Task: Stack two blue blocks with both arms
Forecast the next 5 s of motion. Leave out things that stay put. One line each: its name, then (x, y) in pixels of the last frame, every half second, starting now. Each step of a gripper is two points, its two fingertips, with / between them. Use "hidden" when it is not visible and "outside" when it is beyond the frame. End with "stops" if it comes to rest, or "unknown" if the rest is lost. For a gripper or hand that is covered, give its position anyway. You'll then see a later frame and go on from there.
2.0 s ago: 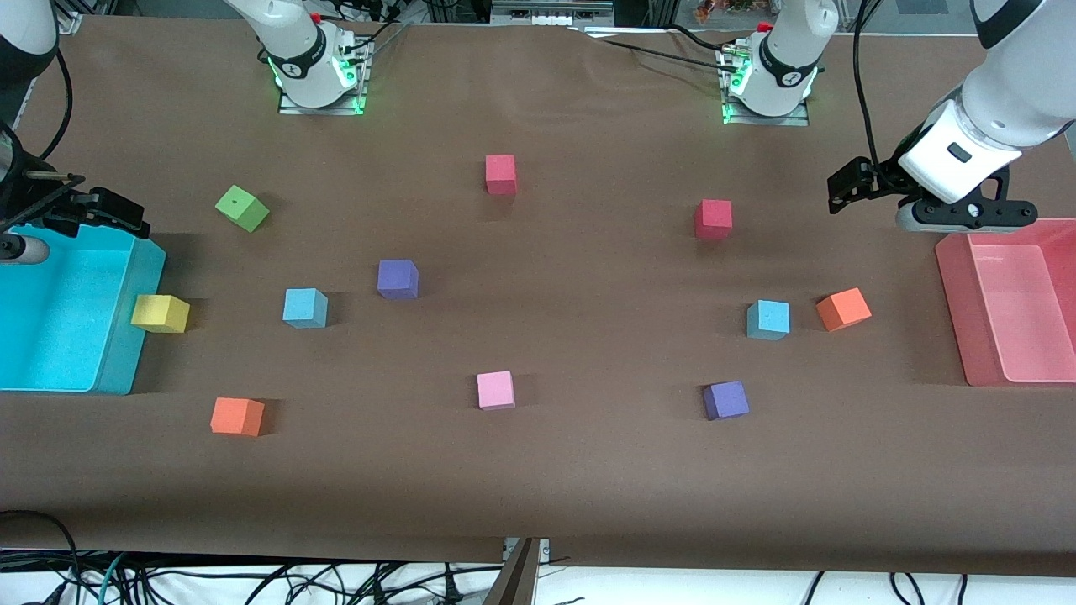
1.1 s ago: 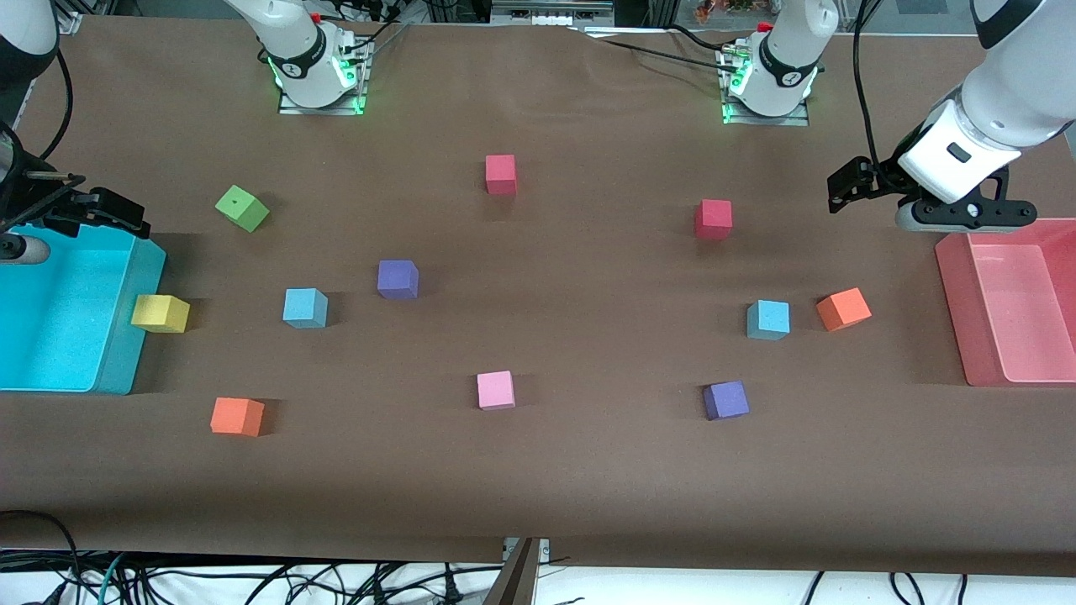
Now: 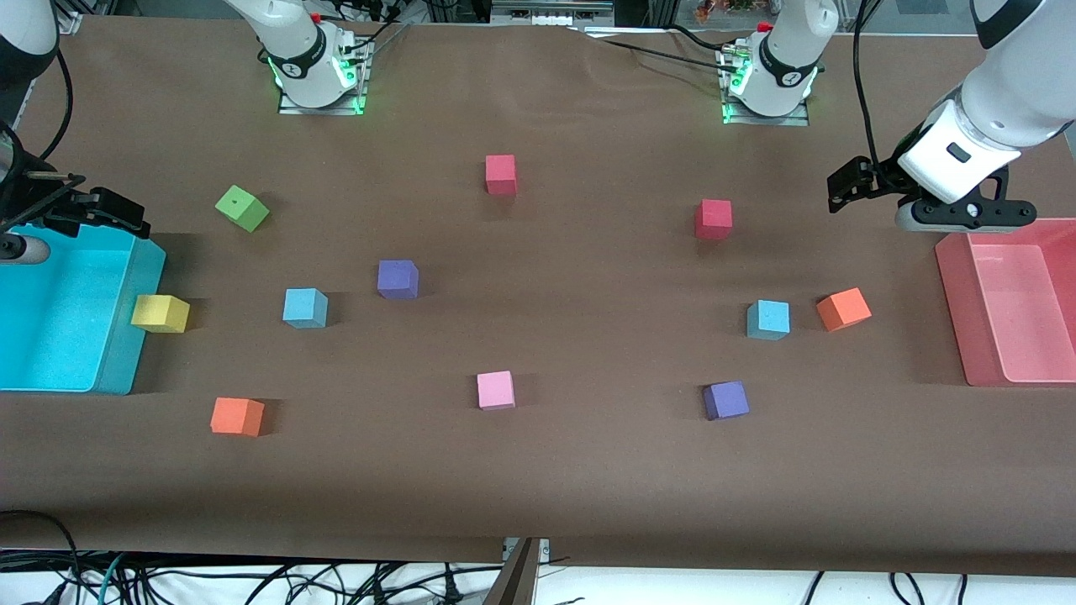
robot's right gripper: (81, 231)/(145, 233) (81, 231)/(145, 233) (81, 231)/(145, 233) (81, 231)/(145, 233) (81, 231)/(145, 233) (83, 232)/(147, 233) (123, 249)/(182, 249) (214, 293)/(269, 289) (255, 309)/(303, 310) (269, 306)/(314, 306) (278, 310)/(322, 307)

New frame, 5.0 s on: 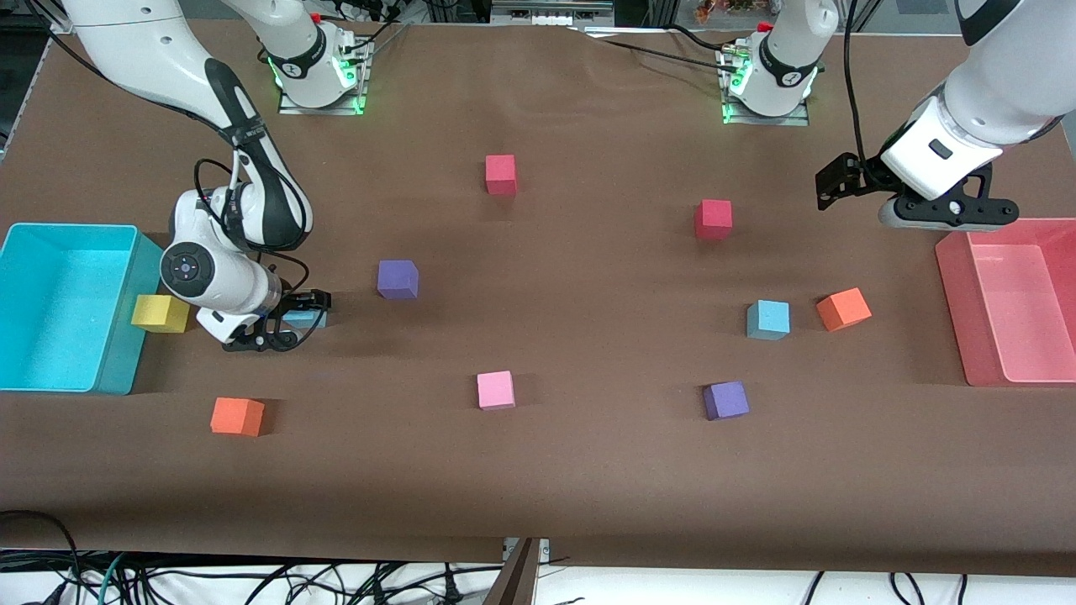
light blue block: (304, 308) (304, 308) (310, 317) (401, 303) (509, 284) (555, 276) stops
robot's right gripper: (278, 310)/(322, 307) (289, 310)/(317, 308) (292, 318)/(320, 315) (381, 299)/(408, 297) (491, 277)/(516, 276) (534, 272)/(558, 269) (543, 274)/(566, 271) (540, 280)/(577, 275) (538, 285)/(582, 278) (509, 282)/(554, 267) (483, 294)/(524, 266)

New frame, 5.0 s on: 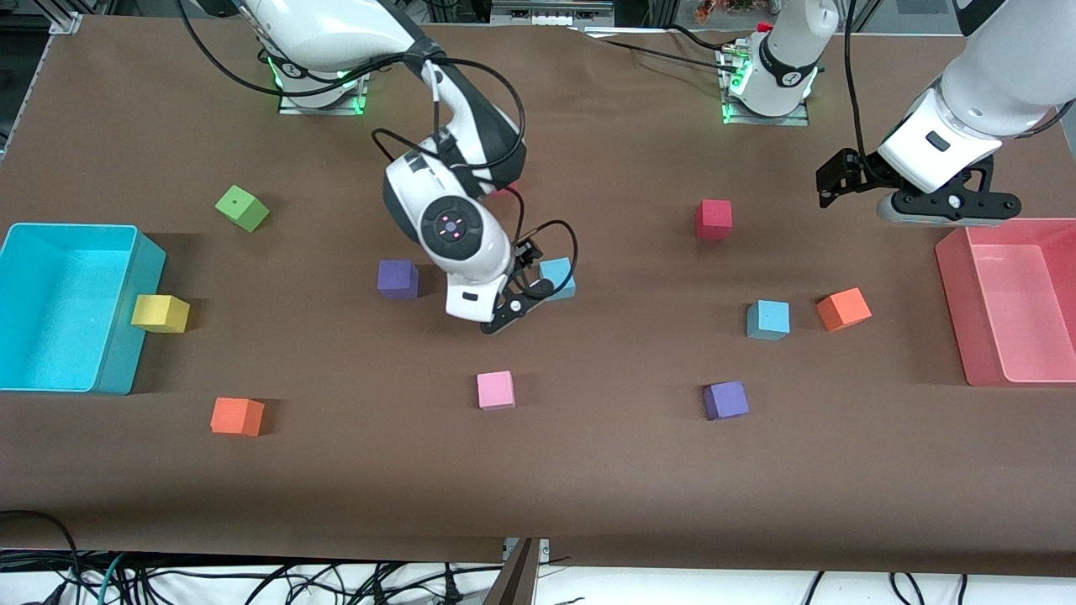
light blue block: (768, 319) (768, 319) (768, 319) (768, 319) (768, 319) (768, 319) (766, 320) (729, 305) (623, 270) (561, 255) (559, 257)
robot's left gripper: (824, 201)/(890, 205) (811, 231)/(873, 234) (774, 266)/(828, 269) (753, 297)/(802, 300) (752, 313)/(797, 317) (746, 313)/(787, 317) (751, 317)/(777, 320) (714, 294)/(742, 297) (604, 257)/(632, 256) (543, 250)/(570, 245) (540, 258)/(566, 253)
robot's right gripper: (484, 293)/(525, 266) (484, 298)/(514, 262) (497, 294)/(514, 251) (516, 296)/(526, 252) stops

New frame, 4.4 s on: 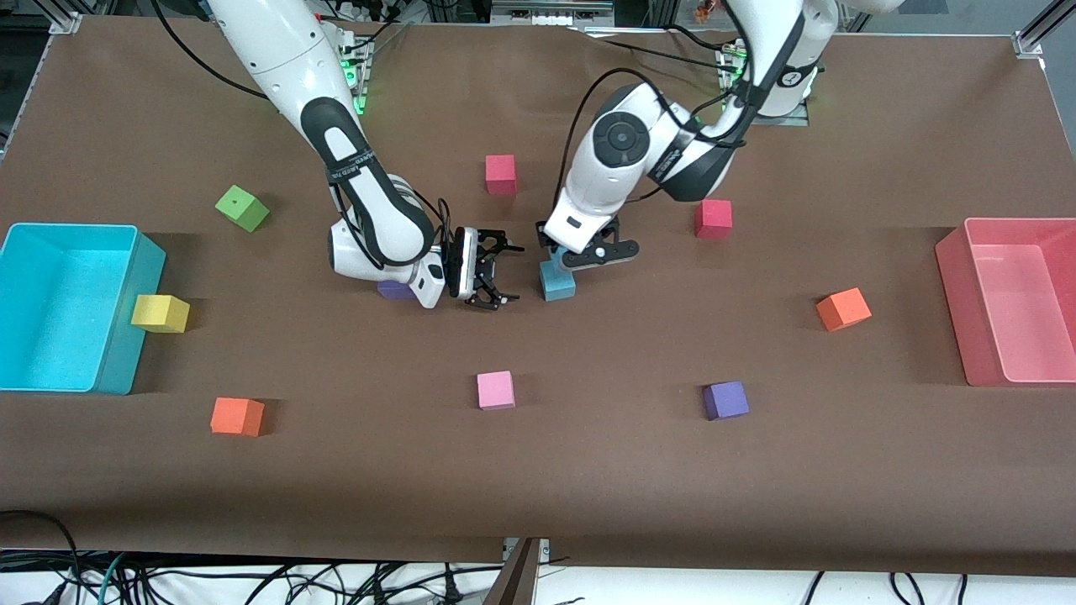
robot's left gripper: (554, 247)/(580, 242) (539, 257)/(565, 252) (539, 257)/(565, 252) (541, 258)/(567, 253) (542, 259)/(566, 253) (533, 262)/(575, 251) (532, 275)/(576, 262) (620, 285)/(669, 271) (743, 245)/(801, 243) (823, 215)/(887, 221) (830, 208)/(893, 214)

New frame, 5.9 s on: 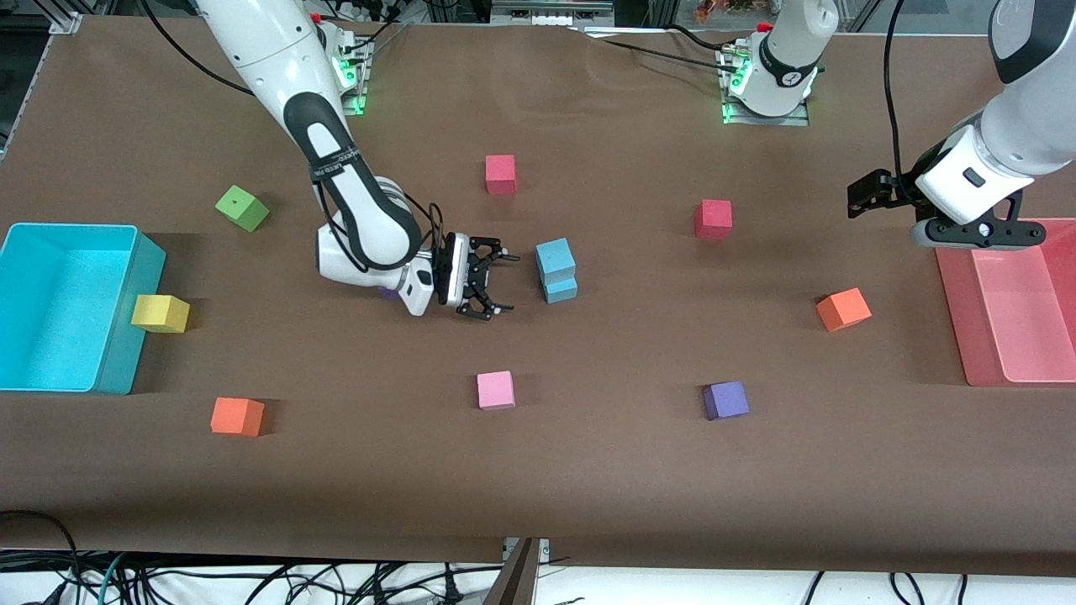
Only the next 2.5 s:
robot's left gripper: (852, 211)/(914, 214) (851, 211)/(913, 214) (850, 206)/(913, 210) (860, 209)/(925, 213) (864, 226)/(930, 230) (855, 229)/(921, 231)
robot's right gripper: (512, 305)/(518, 261) (459, 314)/(462, 266) (351, 311)/(360, 264) (276, 310)/(313, 277) (197, 293)/(260, 284) (55, 219)/(127, 222)

